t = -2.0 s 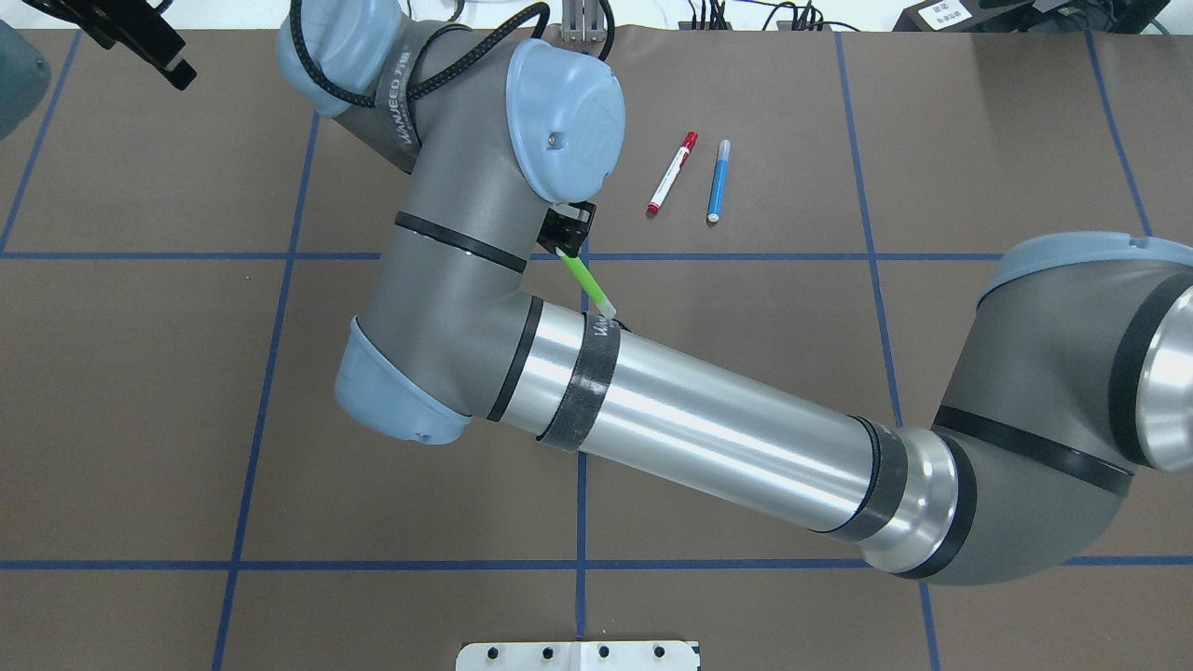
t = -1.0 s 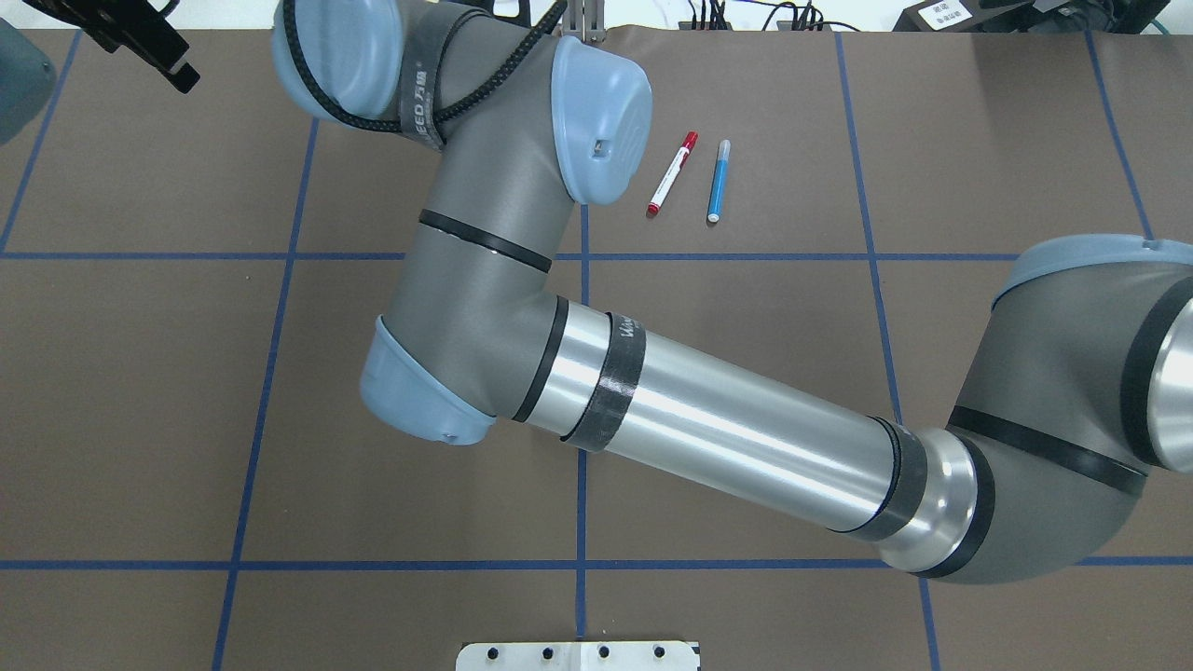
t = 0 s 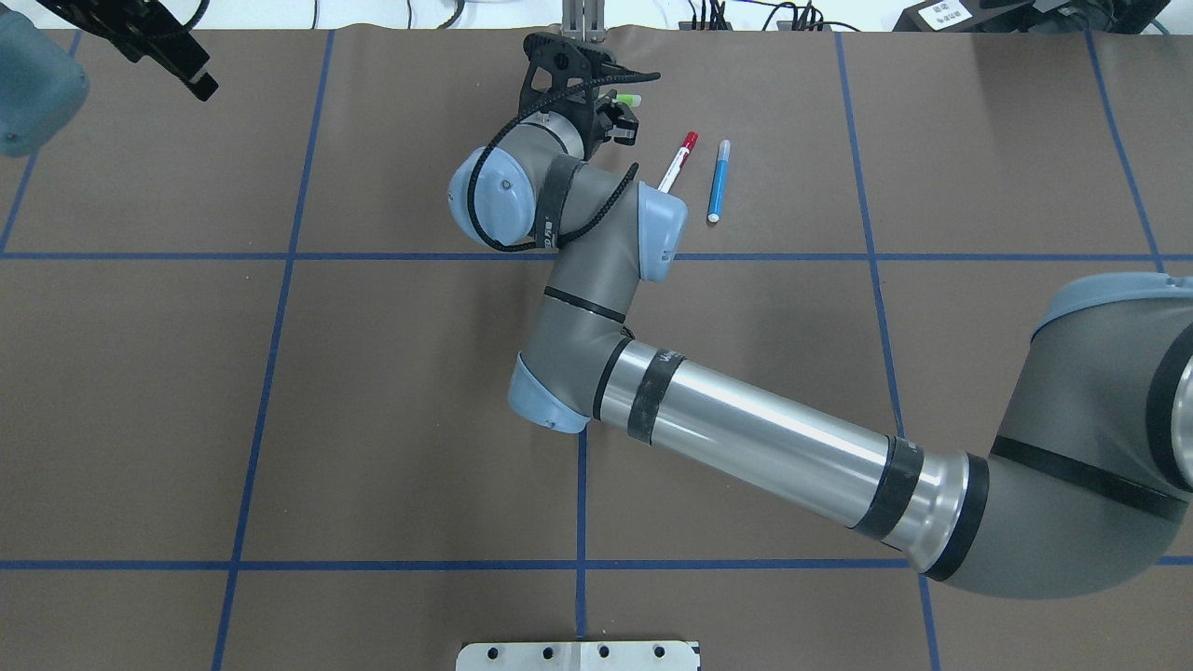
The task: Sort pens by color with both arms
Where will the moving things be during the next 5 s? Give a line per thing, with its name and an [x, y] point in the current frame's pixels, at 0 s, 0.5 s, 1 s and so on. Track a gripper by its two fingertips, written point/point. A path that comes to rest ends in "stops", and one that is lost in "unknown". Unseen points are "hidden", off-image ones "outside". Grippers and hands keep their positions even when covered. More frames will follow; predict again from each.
green marker: [604, 104] hidden hidden hidden [600, 166] [600, 166] [600, 166] [600, 166] hidden hidden hidden
robot's left gripper: [145, 58]/[209, 94] [154, 65]/[217, 101] [156, 65]/[219, 101] [165, 61]/[229, 96] [195, 76]/[266, 104] [265, 123]/[346, 134] [375, 207]/[462, 201] [482, 300]/[568, 286] [559, 369]/[630, 349] [584, 377]/[639, 360] [593, 376]/[631, 365]
robot's right gripper: [600, 94]/[613, 97] [609, 133]/[622, 137] [601, 143]/[636, 154] [583, 119]/[645, 142] [603, 80]/[669, 101] [683, 30]/[758, 42] [818, 17]/[894, 19] [934, 47]/[1005, 36] [983, 71]/[1050, 56] stops

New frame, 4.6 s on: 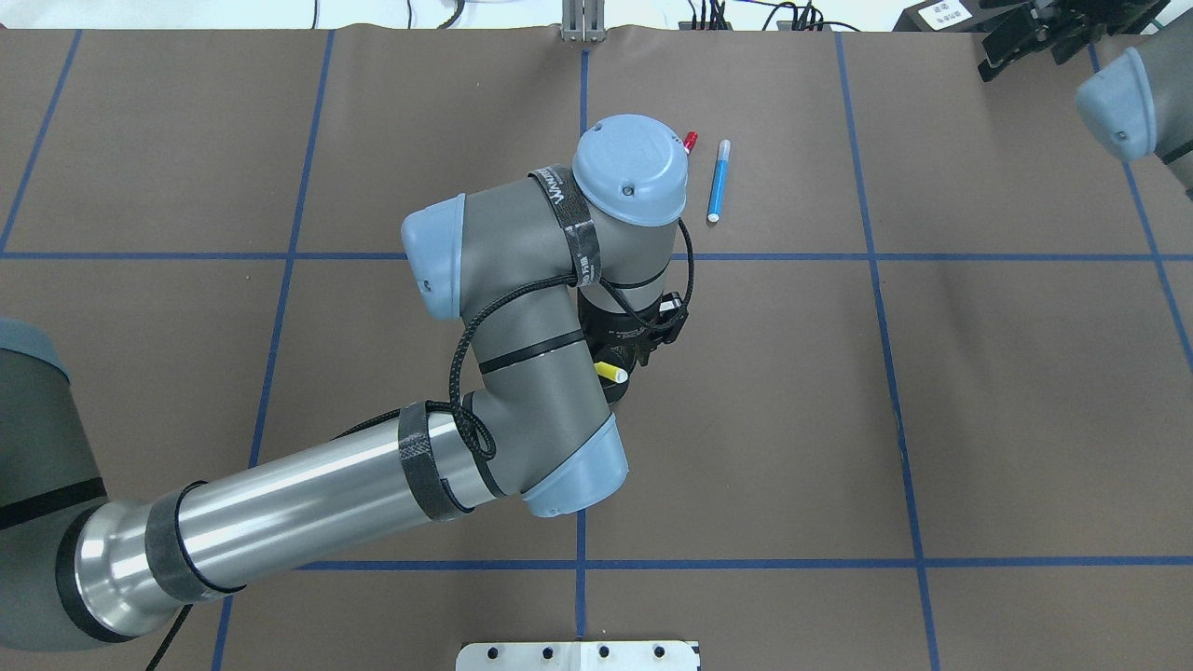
yellow marker: [598, 367] [598, 367] [599, 367] [610, 369] [614, 368] [614, 354] [578, 271] [551, 181] [547, 113] [562, 77] [565, 98]
robot's left gripper: [585, 376]/[638, 360] [594, 378]/[632, 367] [600, 382]/[635, 372] [606, 380]/[631, 373] [612, 376]/[626, 373] [608, 362]/[624, 358] [580, 298]/[598, 296] [536, 168]/[554, 168] [541, 122]/[556, 122] [547, 99]/[561, 100] [548, 119]/[560, 120]
robot's right gripper: [985, 74]/[1053, 57] [983, 76]/[1052, 59] [979, 76]/[1048, 58] [976, 76]/[1044, 58] [974, 75]/[1042, 57] [974, 76]/[1042, 59] [982, 88]/[1050, 72] [1028, 116]/[1097, 103] [1124, 138]/outside outside outside

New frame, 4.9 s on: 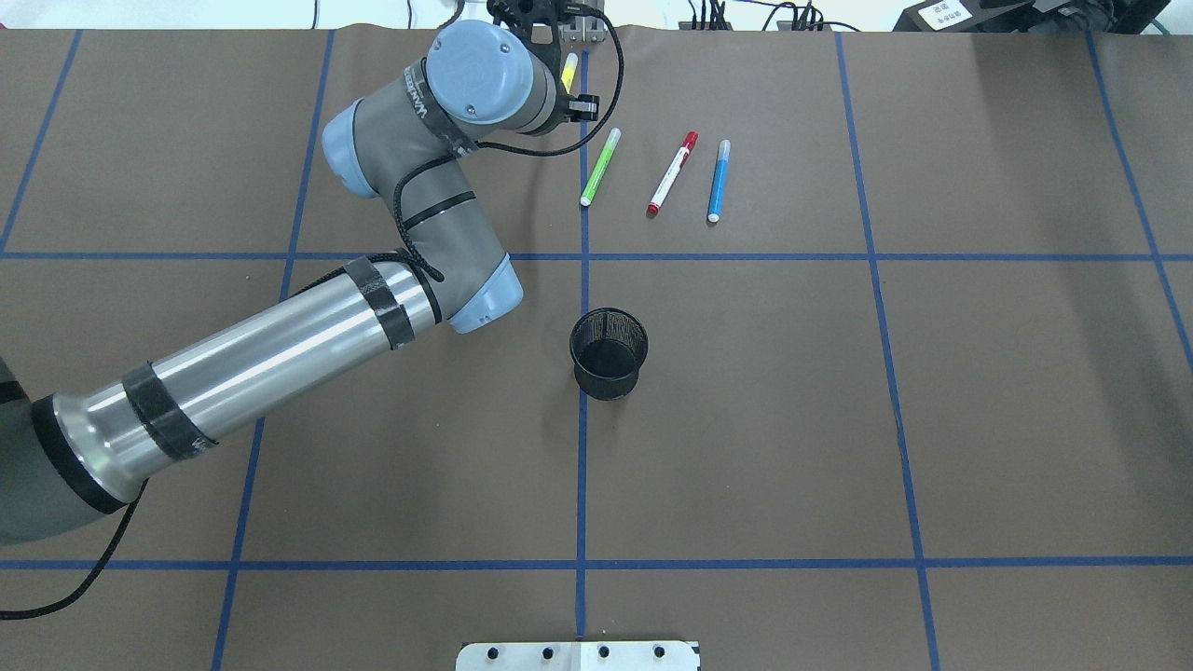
yellow marker: [565, 91] [564, 127] [563, 163] stops
robot's left gripper: [551, 112]/[564, 113] [536, 158]/[548, 160] [545, 180]/[566, 185] [510, 158]/[573, 170] [359, 106]/[429, 133] [107, 48]/[180, 85] outside outside outside outside outside

